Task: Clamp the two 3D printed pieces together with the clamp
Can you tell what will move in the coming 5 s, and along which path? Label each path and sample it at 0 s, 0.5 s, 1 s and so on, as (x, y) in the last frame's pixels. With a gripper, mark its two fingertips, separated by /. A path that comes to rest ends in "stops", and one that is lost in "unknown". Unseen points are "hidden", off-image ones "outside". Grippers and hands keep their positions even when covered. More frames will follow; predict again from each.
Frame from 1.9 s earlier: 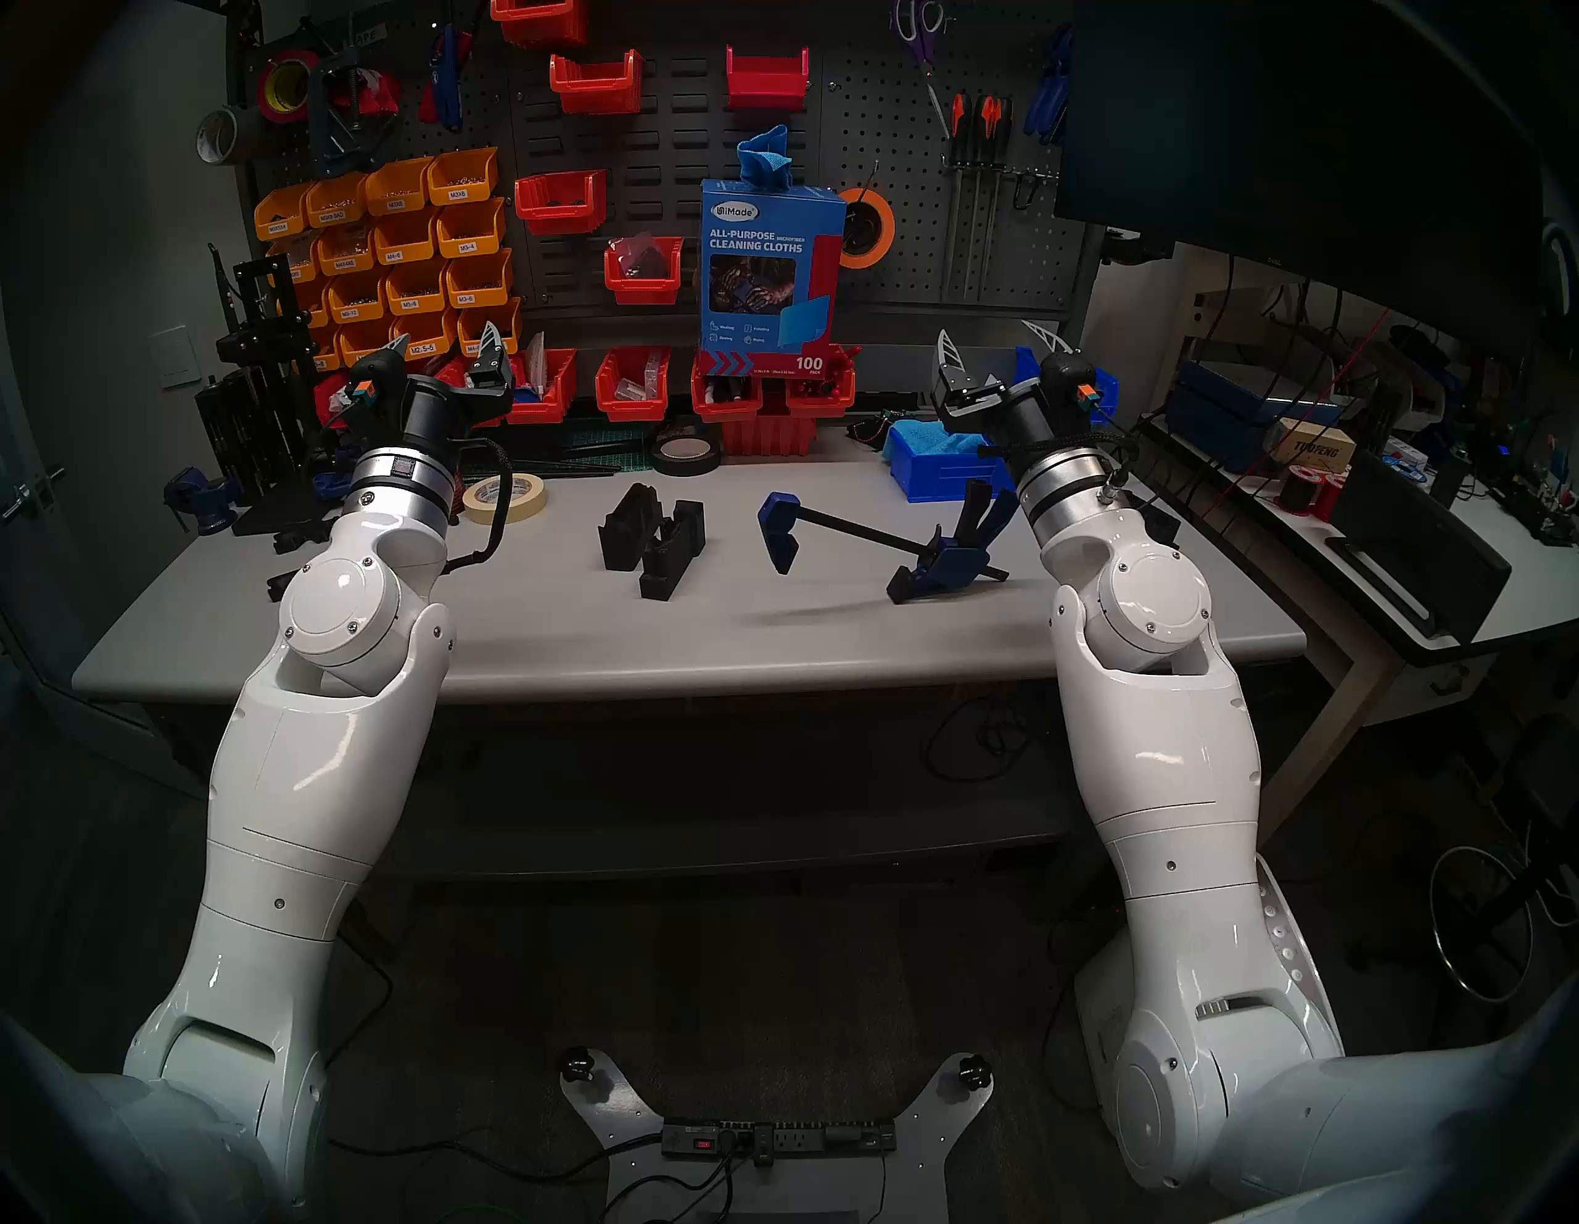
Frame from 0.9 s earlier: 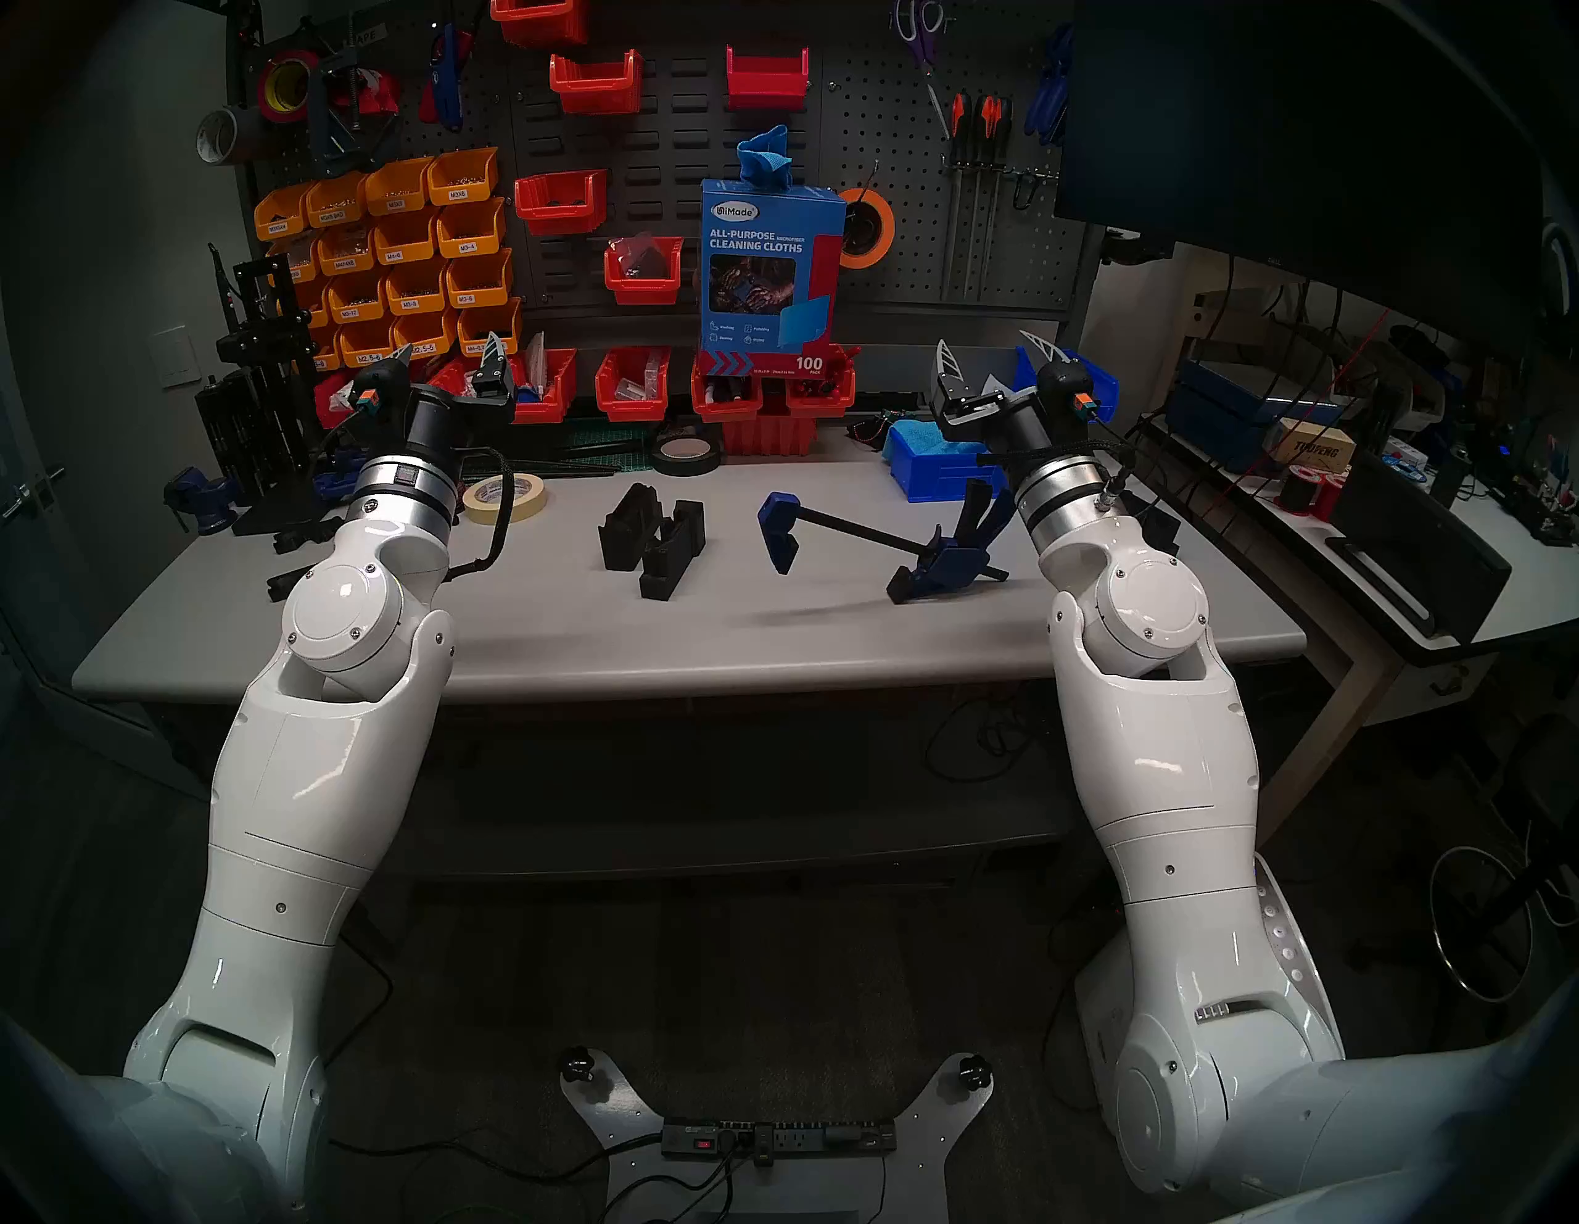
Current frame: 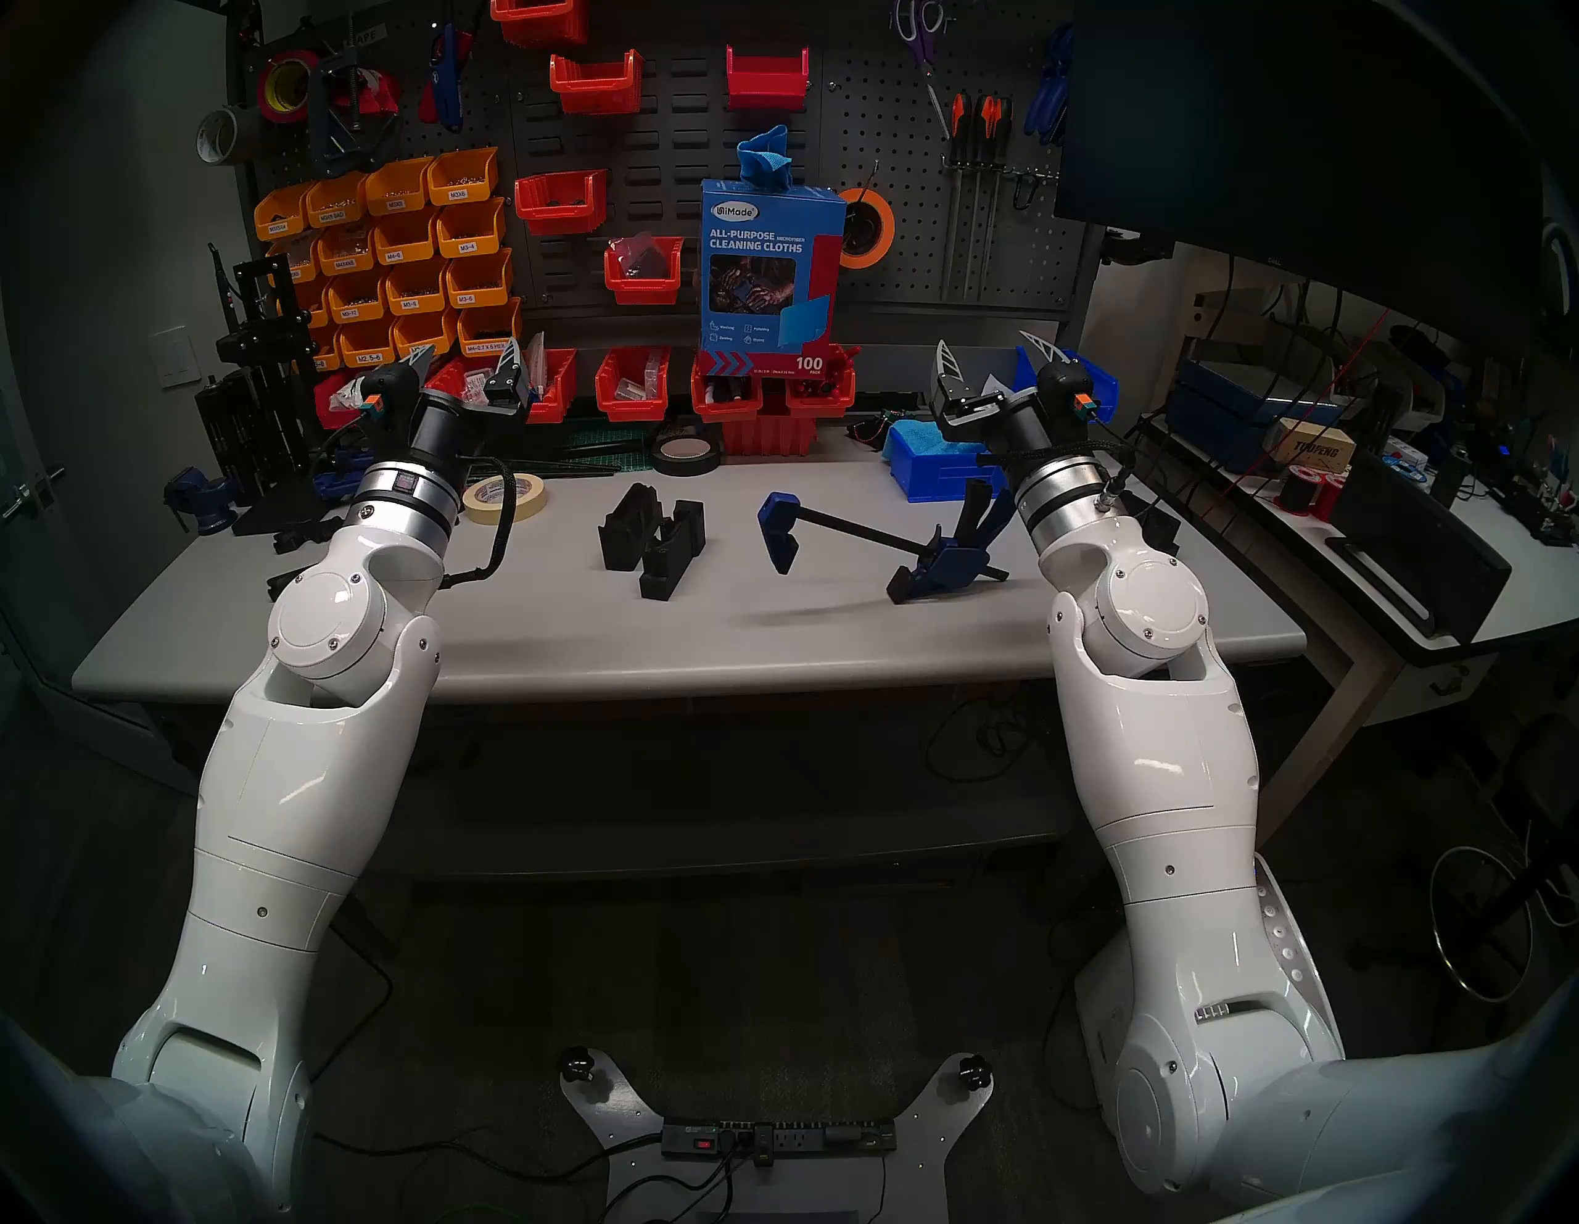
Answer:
robot's left gripper: (412, 371)/(493, 365) (444, 374)/(520, 386) (511, 394)/(513, 395) (540, 447)/(542, 448) (538, 525)/(539, 526) (544, 538)/(545, 540) (585, 557)/(586, 558) (600, 566)/(601, 567) (613, 576)/(613, 578) (620, 568)/(620, 570) (621, 586)/(621, 588)

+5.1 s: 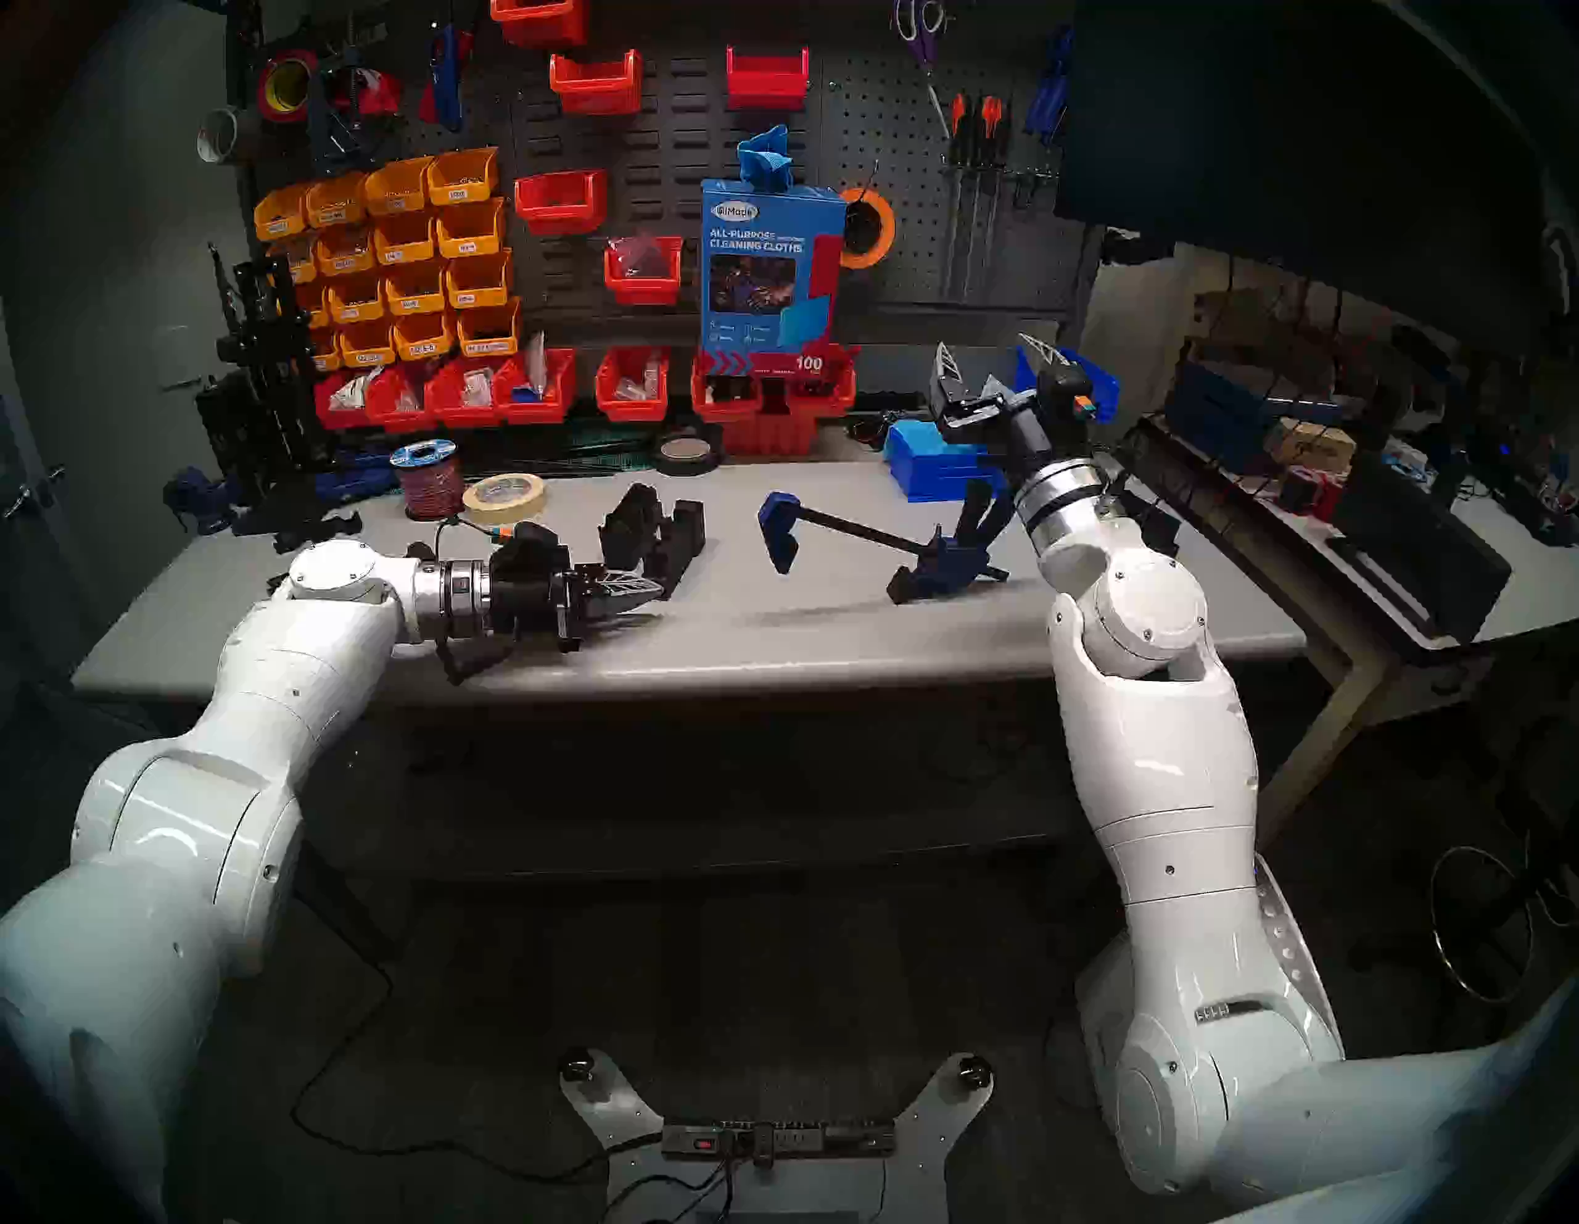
robot's left gripper: (621, 587)/(622, 588) (630, 579)/(630, 581) (635, 571)/(636, 572) (635, 566)/(636, 568) (639, 564)/(639, 566) (641, 560)/(642, 562) (632, 557)/(632, 559) (628, 556)/(629, 558) (631, 531)/(632, 532) (608, 432)/(609, 433) (540, 353)/(541, 354)

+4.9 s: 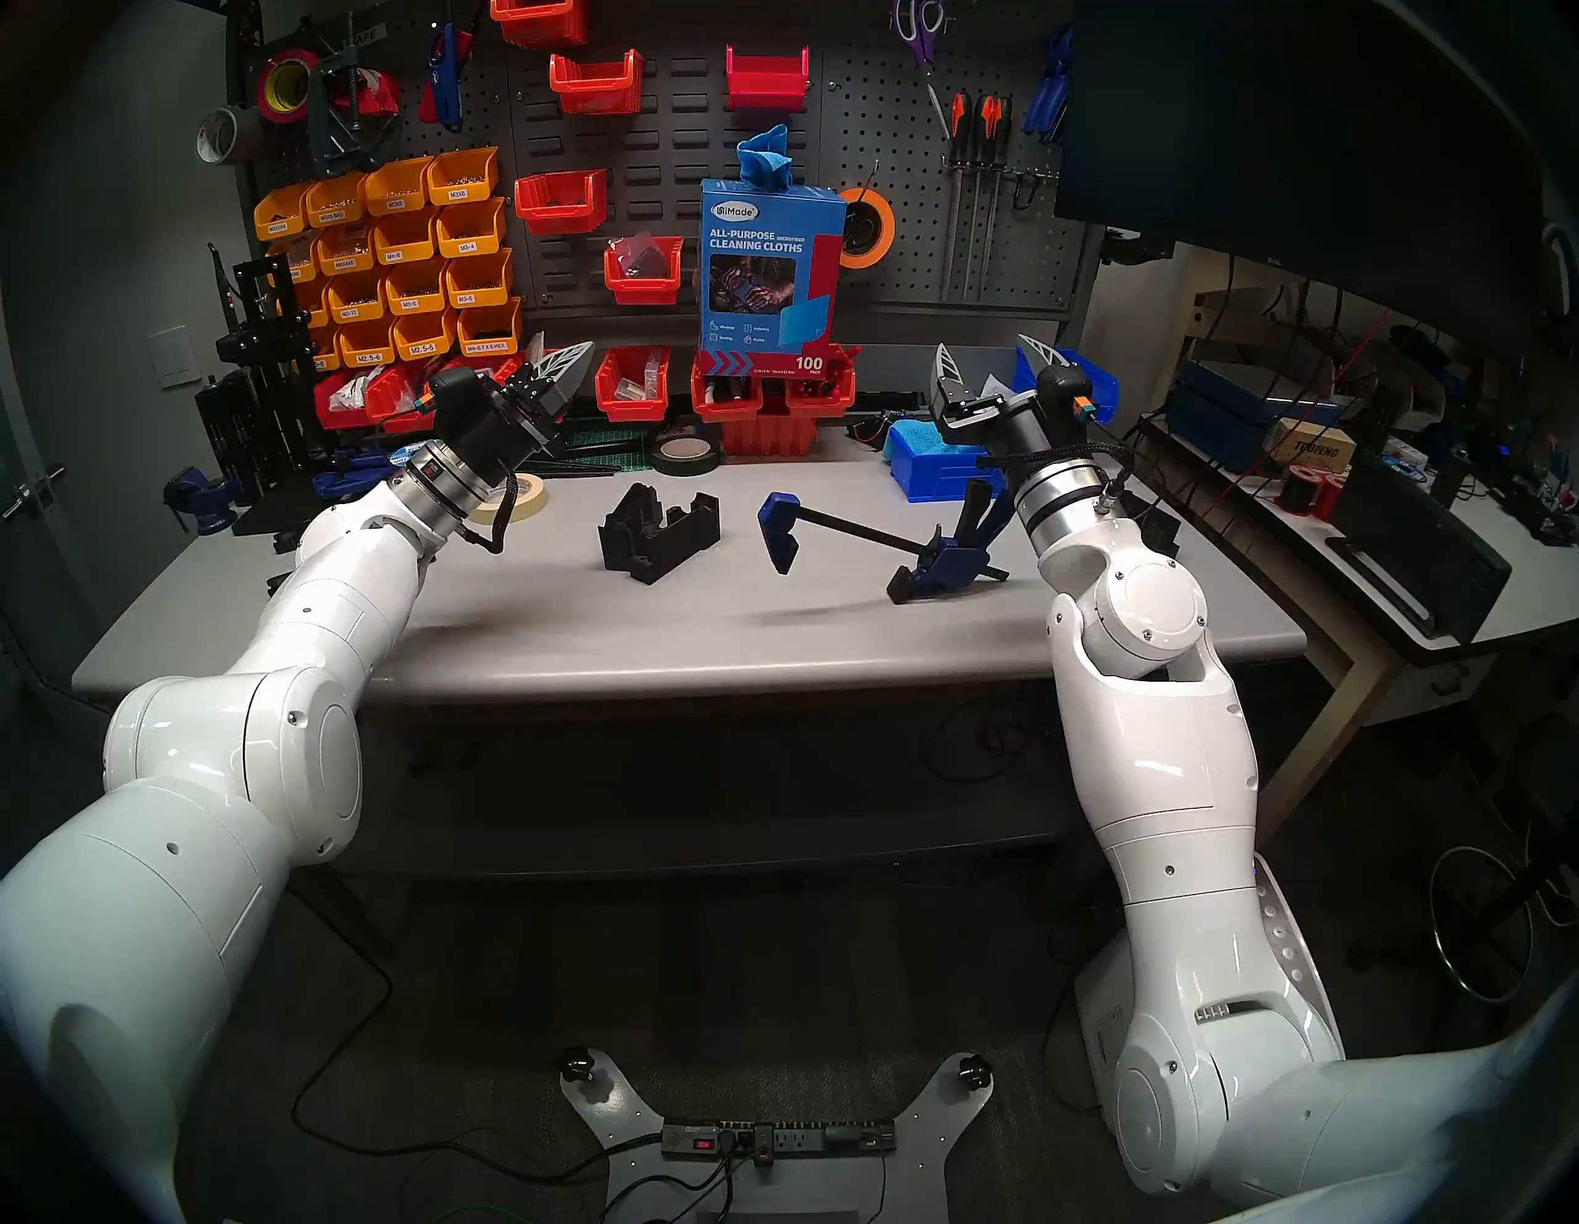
robot's left gripper: (556, 365)/(557, 366) (485, 334)/(487, 335) (438, 316)/(440, 316) (414, 313)/(416, 312) (389, 318)/(391, 317) (386, 324)/(388, 323) (387, 330)/(389, 329) (368, 355)/(415, 323) (426, 362)/(491, 348) (475, 363)/(530, 371) (540, 394)/(574, 414)

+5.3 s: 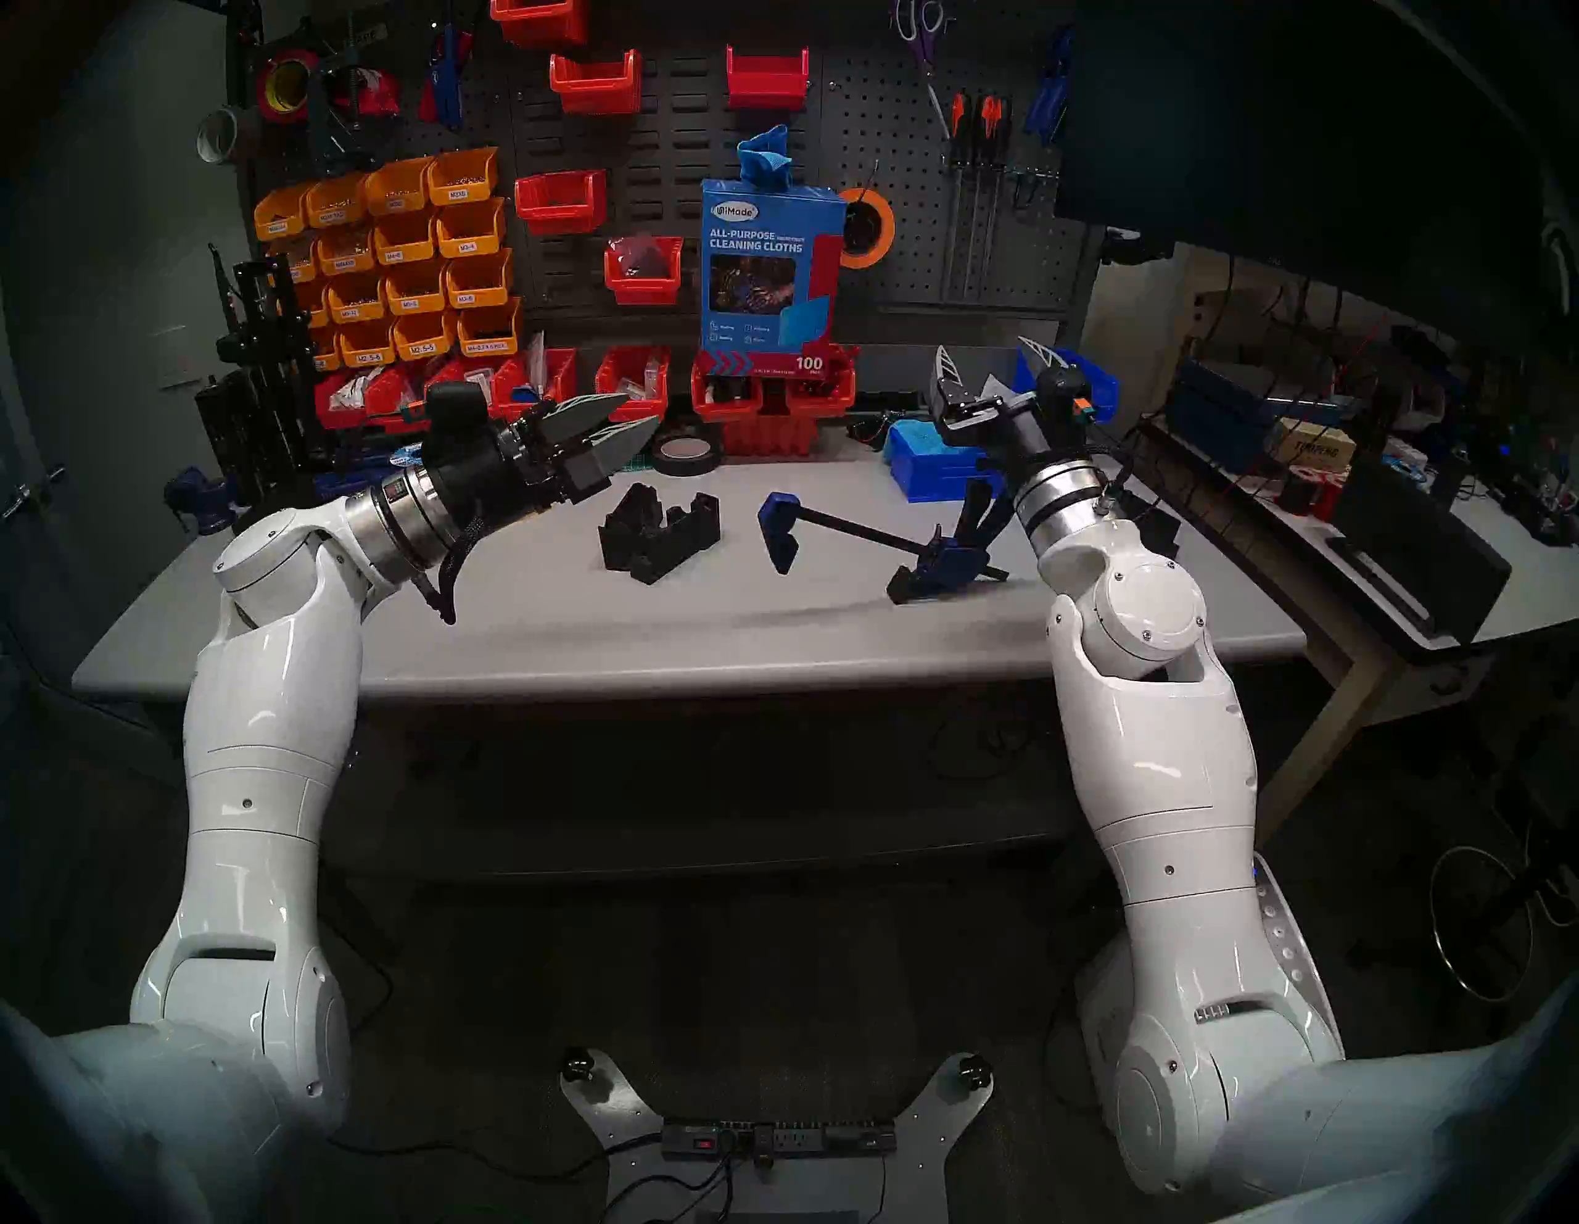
robot's left gripper: (586, 413)/(610, 439) (640, 429)/(651, 459) (694, 450)/(699, 480) (734, 470)/(740, 500) (733, 465)/(749, 505) (738, 481)/(759, 521) (742, 498)/(764, 538) (744, 511)/(765, 550) (741, 514)/(762, 552) (708, 523)/(734, 561) (695, 539)/(725, 573)

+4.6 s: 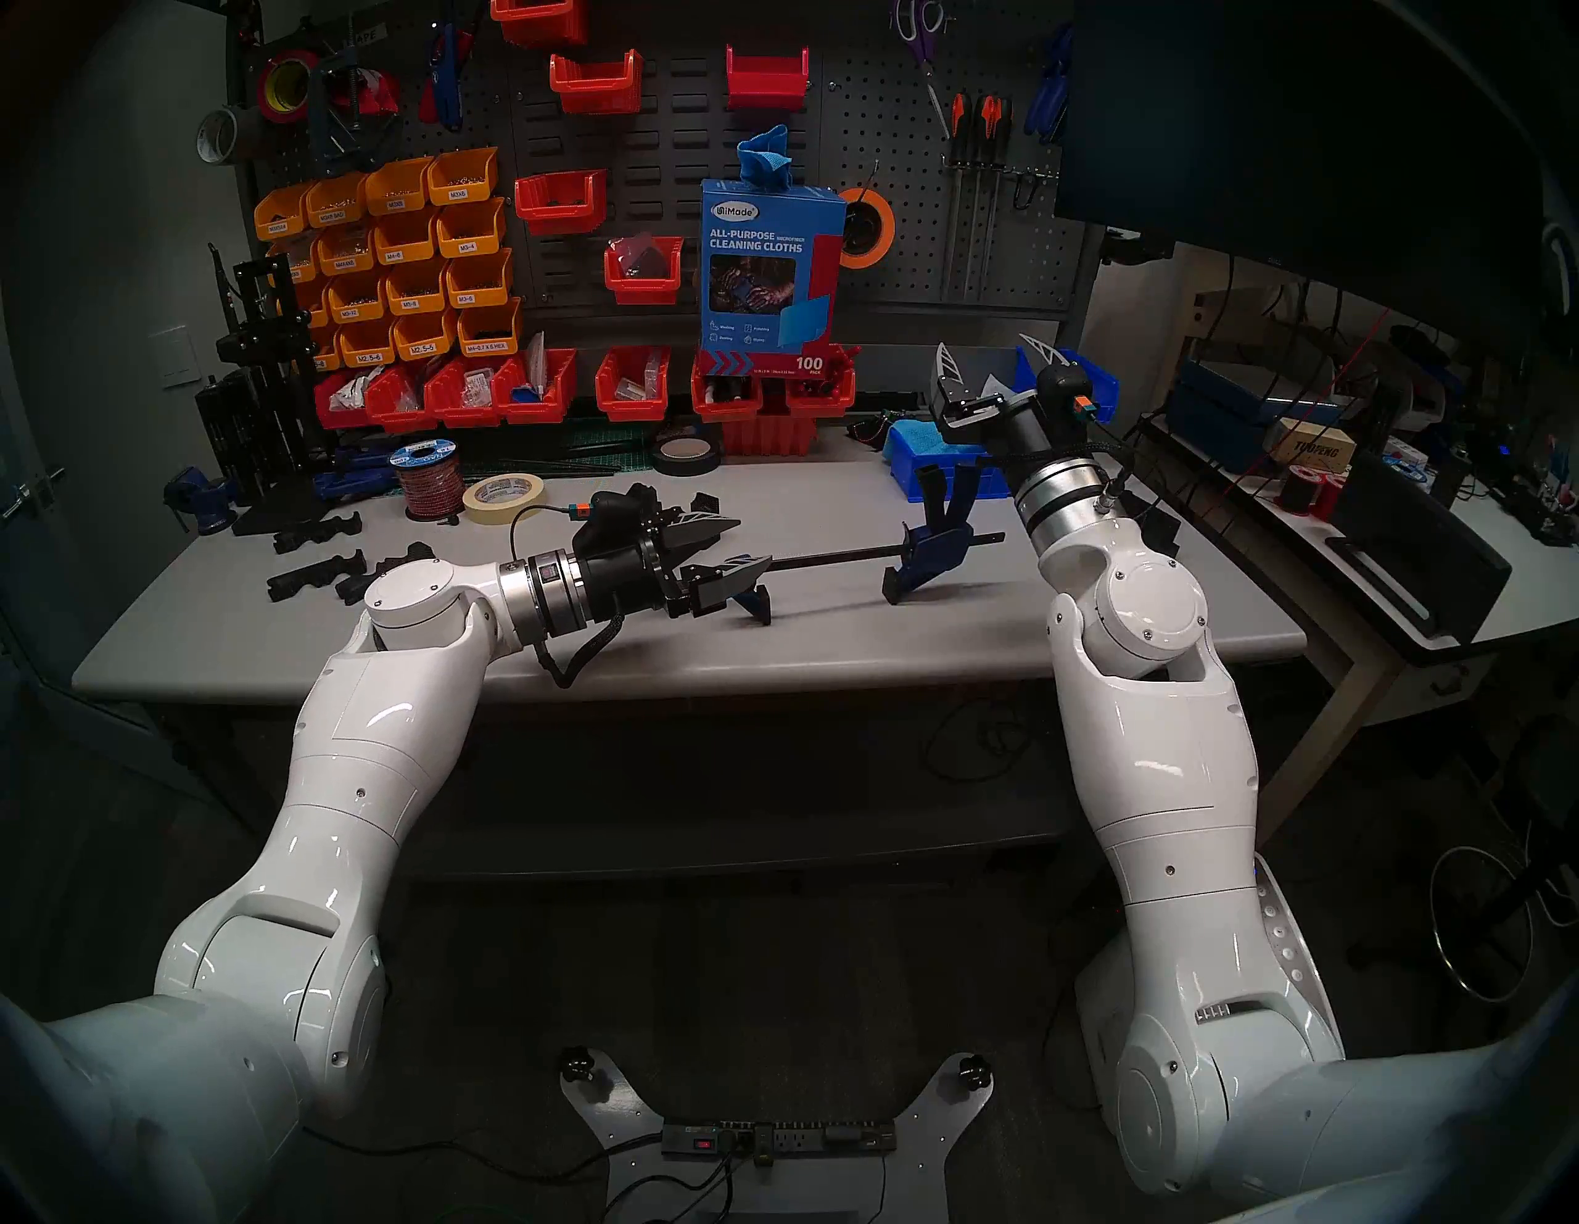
blue and black bar clamp: (873, 550) (873, 550) (873, 550) (873, 550) (873, 550) (873, 550) (869, 546) (863, 545) (853, 545) (838, 545) (820, 545)
robot's left gripper: (701, 528)/(729, 565) (697, 543)/(727, 576) (709, 566)/(737, 597) (708, 569)/(737, 599) (706, 572)/(738, 601) (705, 572)/(739, 601) (718, 584)/(726, 591) (716, 584)/(721, 588) (710, 585)/(715, 590) (693, 587)/(698, 592) (672, 587)/(676, 591)

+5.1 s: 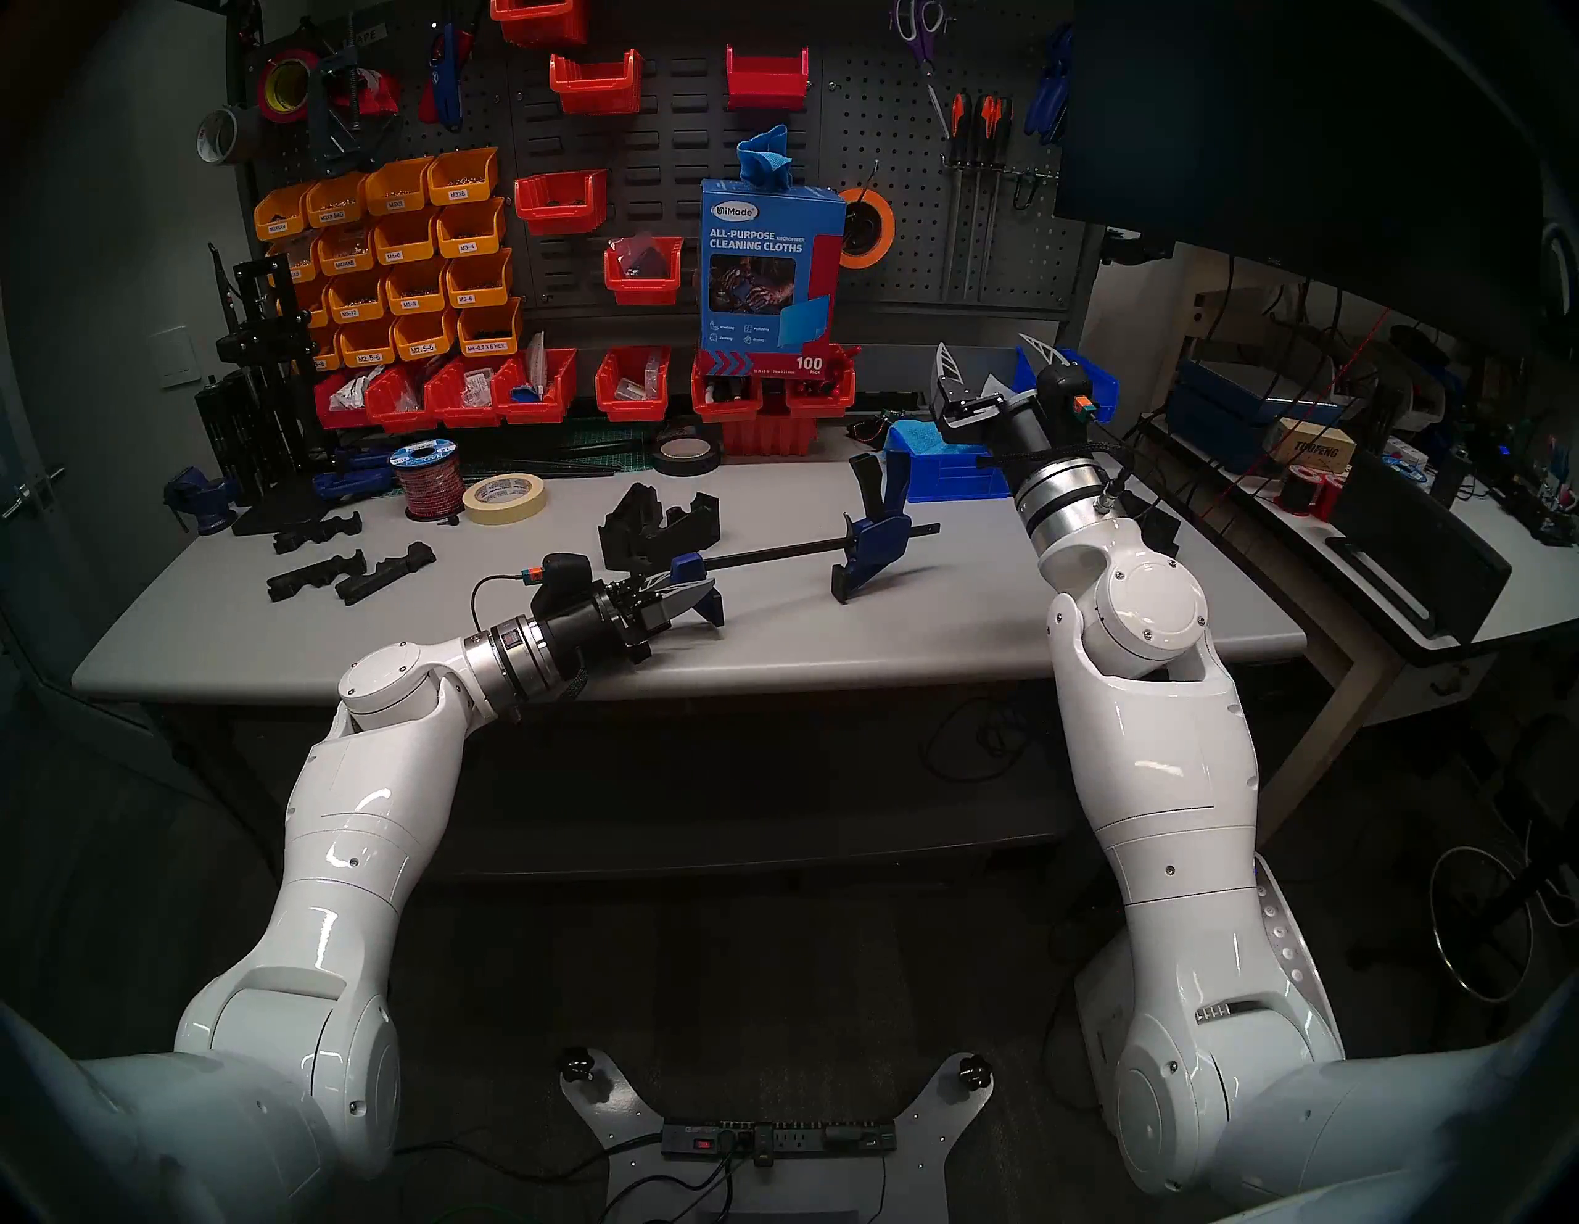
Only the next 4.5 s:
blue and black bar clamp: (817, 545) (797, 545) (777, 545) (758, 547) (737, 549) (725, 550) stops
robot's left gripper: (668, 587)/(672, 591) (646, 587)/(650, 591) (628, 589)/(632, 593) (609, 591)/(612, 595) (580, 595)/(583, 598) (568, 596)/(571, 600) stops
robot's right gripper: (1034, 364)/(958, 373) (1034, 364)/(958, 373) (1034, 364)/(958, 373) (1034, 364)/(958, 373) (1034, 364)/(958, 373) (1034, 364)/(958, 373) (1034, 364)/(958, 373) (1034, 364)/(958, 373) (1034, 364)/(958, 373) (996, 345)/(921, 356)

